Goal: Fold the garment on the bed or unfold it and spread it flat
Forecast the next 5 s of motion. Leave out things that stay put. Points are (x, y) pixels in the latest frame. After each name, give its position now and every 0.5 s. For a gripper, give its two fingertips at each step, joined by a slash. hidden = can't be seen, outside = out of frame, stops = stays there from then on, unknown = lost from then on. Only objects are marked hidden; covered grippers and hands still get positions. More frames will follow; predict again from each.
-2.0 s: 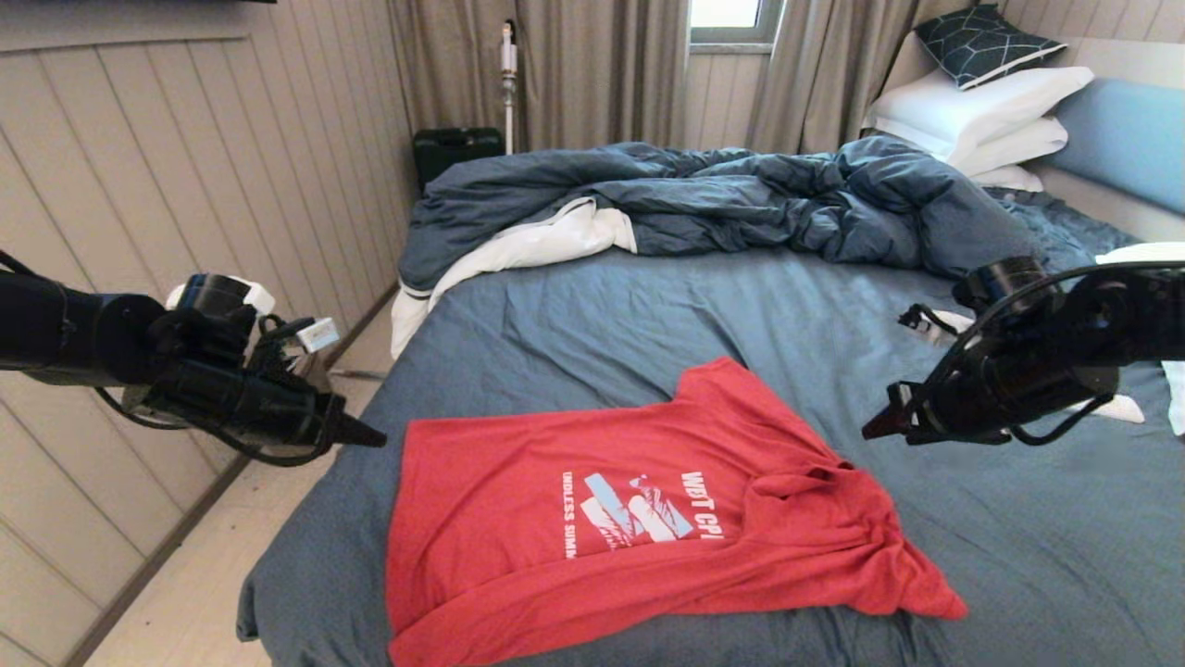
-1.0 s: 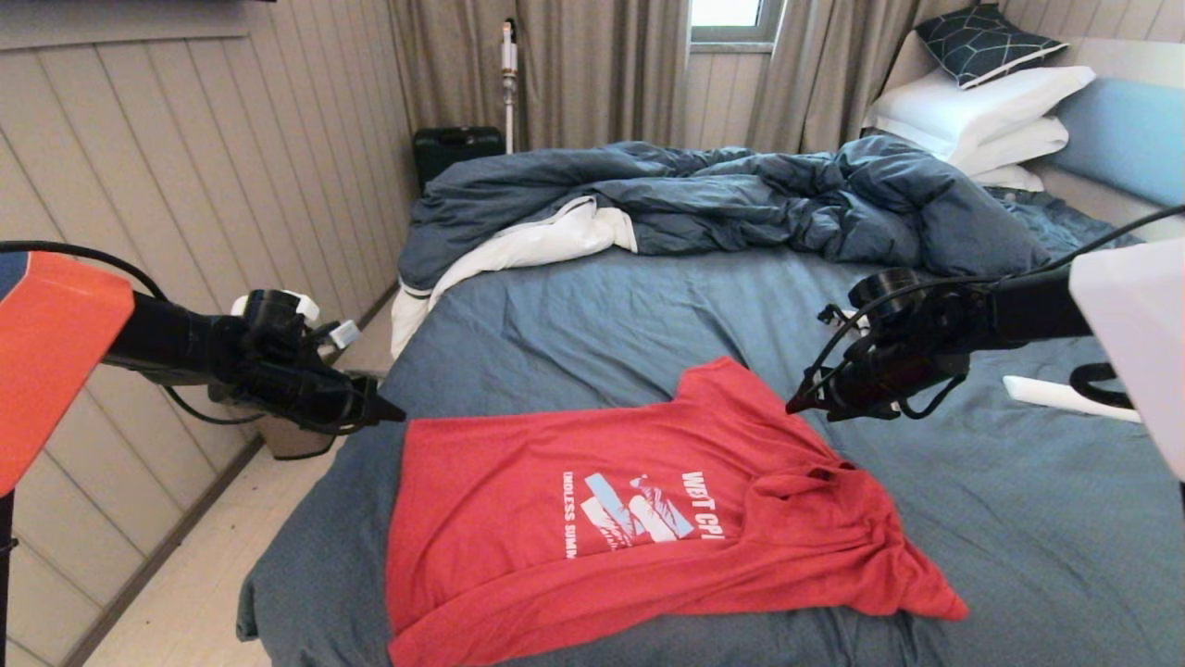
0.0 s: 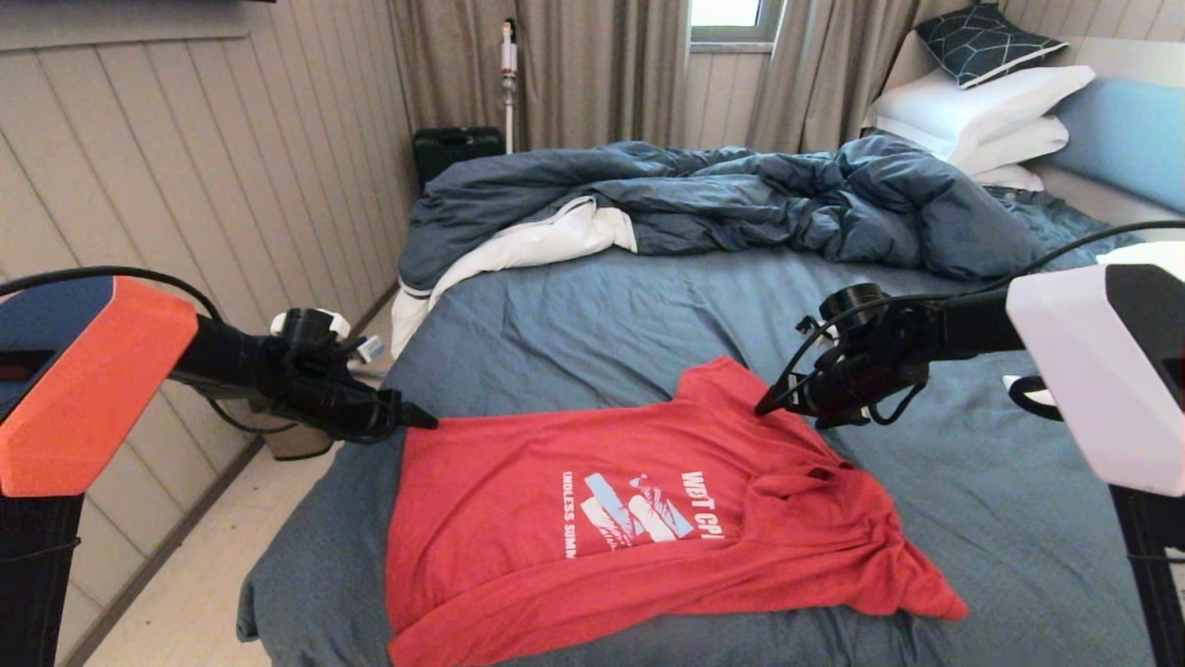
red T-shirt: (644, 517) (644, 517) (644, 518) (644, 518) (643, 514) (643, 514) (643, 518) (646, 526) (652, 538) stops
robot's left gripper: (385, 435)/(434, 426) (383, 435)/(435, 428) (399, 444)/(422, 441) (415, 444)/(416, 443) (409, 417)/(410, 417) (402, 418)/(403, 417) (394, 425)/(395, 425) (381, 459)/(382, 459) (370, 502)/(372, 502) (370, 525)/(375, 525) (347, 517)/(390, 518)
robot's right gripper: (758, 413)/(819, 424) (755, 419)/(818, 430) (779, 429)/(796, 432) (792, 431)/(795, 431) (807, 408)/(809, 408) (814, 399)/(817, 400) (823, 413)/(826, 414) (842, 434)/(846, 435) (867, 462)/(870, 463) (863, 480)/(875, 482) (845, 465)/(899, 472)

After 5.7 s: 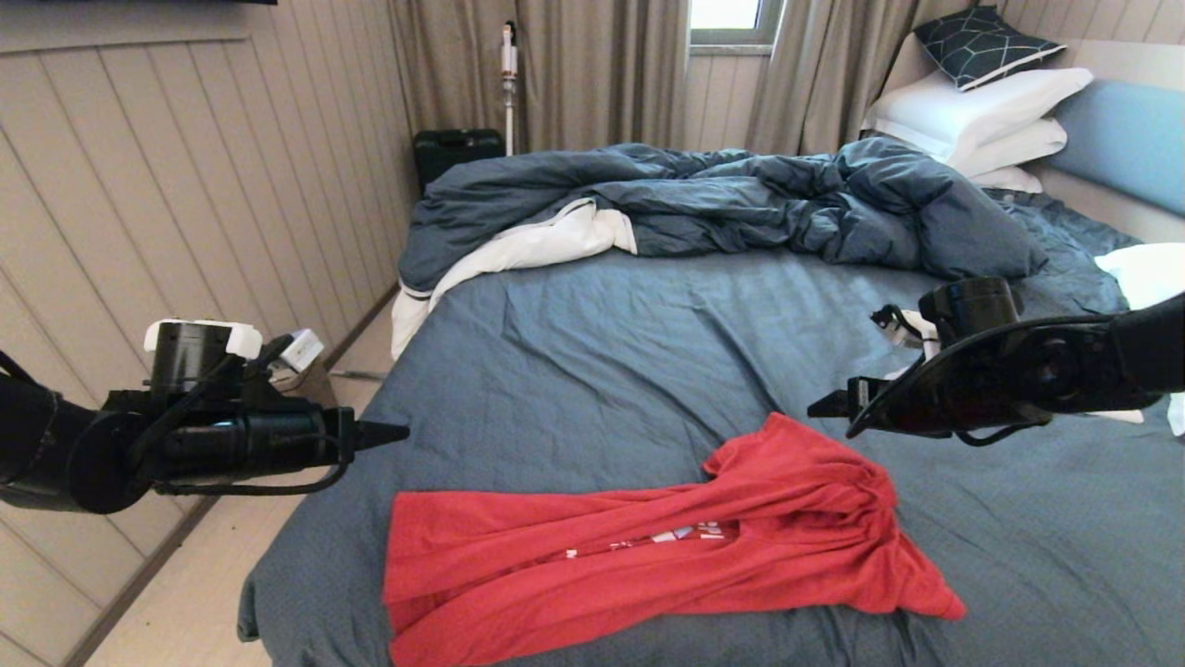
robot's left gripper: (360, 440)/(405, 433) (382, 433)/(384, 432) (382, 439)/(383, 438) (383, 443)/(385, 442) (383, 444)/(384, 443) (384, 445)/(385, 445) (385, 448)/(387, 448) (385, 451)/(386, 450) stops
robot's right gripper: (813, 412)/(875, 421) (820, 433)/(823, 433) (818, 432)/(820, 432) (829, 415)/(831, 415) (793, 418)/(831, 423) (779, 428)/(811, 432) (794, 427)/(796, 427) (820, 407)/(823, 407) (872, 452)/(875, 452) (918, 514)/(920, 514) (902, 539)/(922, 538)

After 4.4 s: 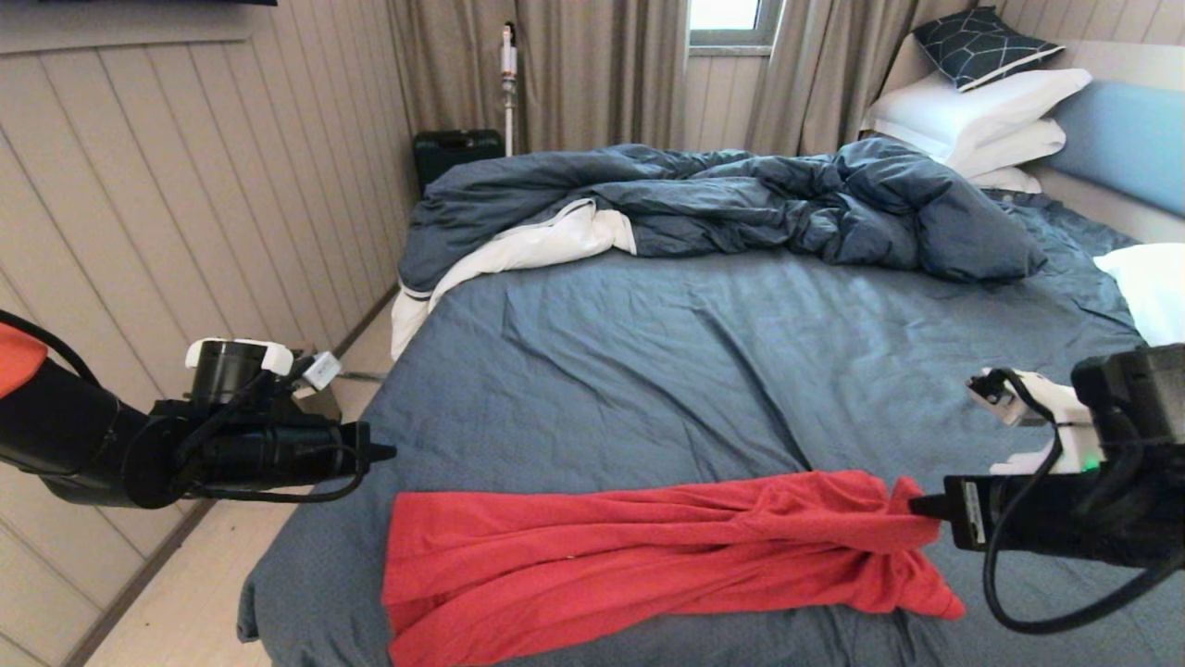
red T-shirt: (654, 556) (654, 556) (657, 560) (657, 560) (657, 560) (657, 560) (657, 560) (657, 560) (657, 560) (659, 559) (677, 553)
robot's right gripper: (912, 502)/(915, 502) (911, 538)/(918, 538) (883, 515)/(940, 514) (865, 507)/(932, 509) (896, 508)/(899, 508) (878, 500)/(881, 500) (874, 496)/(895, 497) (865, 521)/(923, 519) (838, 523)/(906, 521) (857, 528)/(867, 527) (882, 497)/(886, 497)

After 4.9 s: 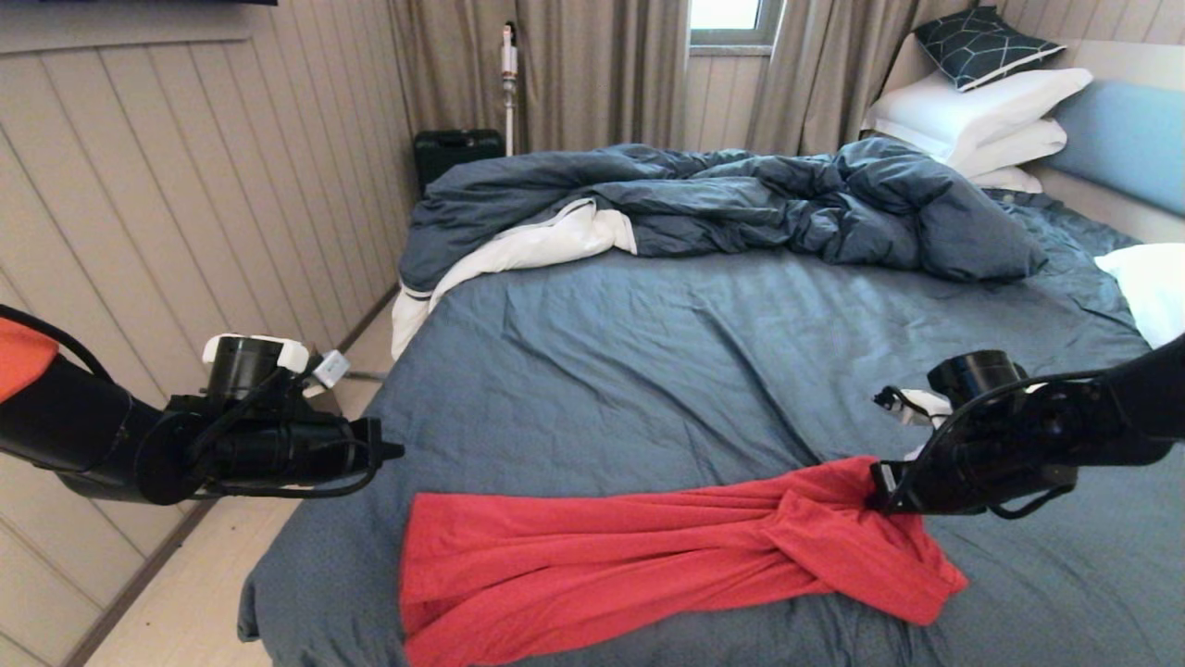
red T-shirt: (667, 554) (746, 543) (798, 539) (813, 539) (813, 539) (815, 537) (819, 535) (807, 528) (765, 535) (729, 545) (715, 553)
robot's right gripper: (875, 502)/(879, 502) (946, 481)/(950, 481) (1010, 483)/(1014, 483) (1003, 487)/(1019, 489) (982, 481)/(1039, 489) (981, 488)/(1030, 495) (1003, 489)/(1009, 490) (940, 425)/(945, 426) (799, 422)/(803, 421) (730, 457)/(734, 455) (666, 476)/(671, 474)

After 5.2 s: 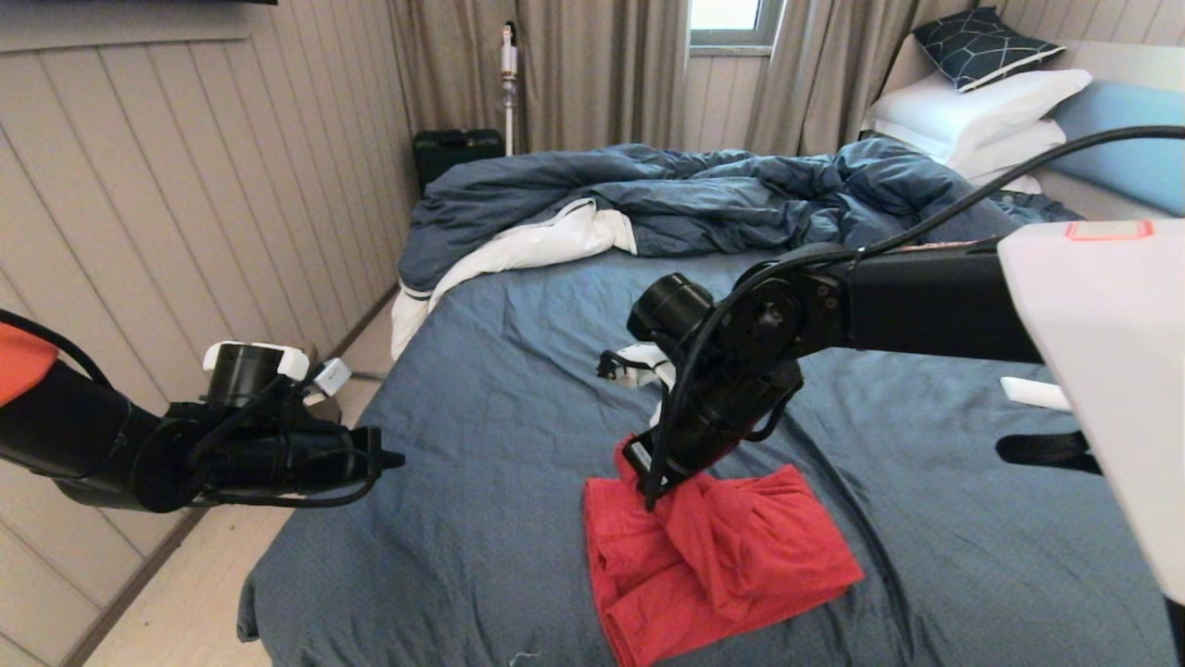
robot's left gripper: (398, 463)/(399, 463) (398, 466)/(399, 465) (398, 468)/(400, 467) (399, 468)/(400, 467) (398, 468)/(399, 467) (397, 468)/(398, 468) (392, 463)/(393, 463) (379, 450)/(381, 450) (364, 434)/(365, 434) (361, 437)/(363, 436) (327, 460)/(329, 460)
robot's right gripper: (650, 488)/(654, 485) (628, 509)/(659, 487) (645, 508)/(689, 479) (707, 543)/(709, 542) (696, 567)/(698, 565) (695, 539)/(697, 537) (730, 493)/(733, 492) (825, 453)/(828, 453) (876, 450)/(879, 449) (888, 464)/(891, 464) (927, 481)/(931, 481)

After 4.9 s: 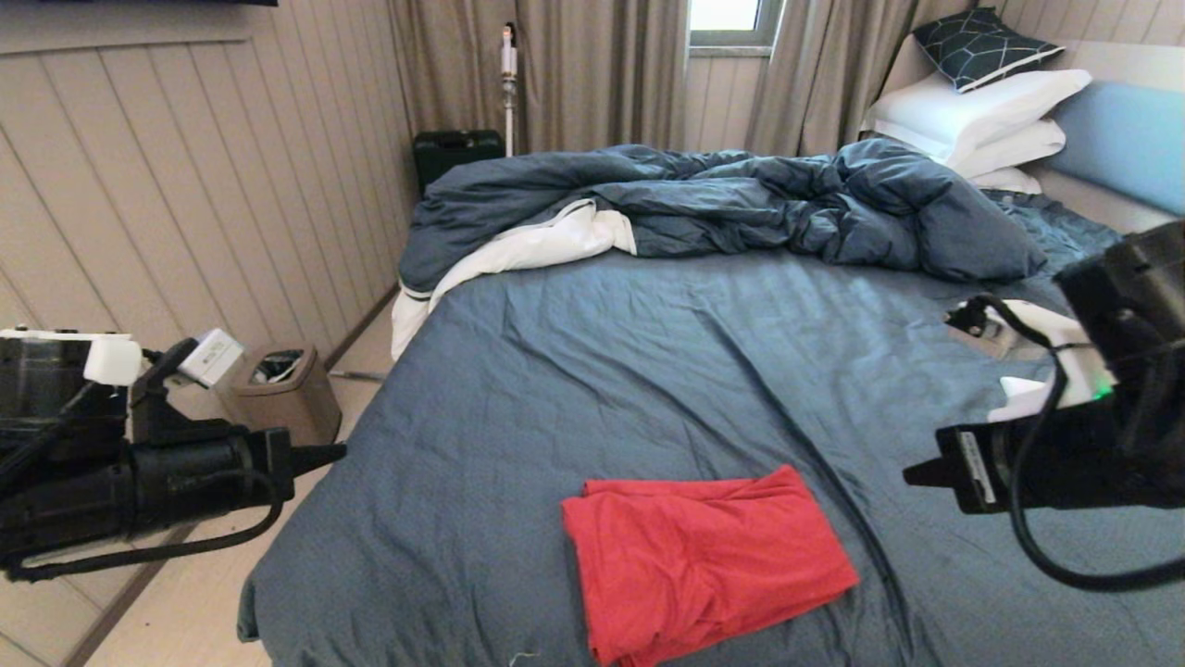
robot's left gripper: (338, 454)/(339, 453) (186, 552)/(188, 552) outside outside outside outside outside stops
robot's right gripper: (910, 476)/(914, 476) (1151, 606)/(1154, 605) outside outside outside outside outside outside outside outside (1154, 452)/(1158, 452)

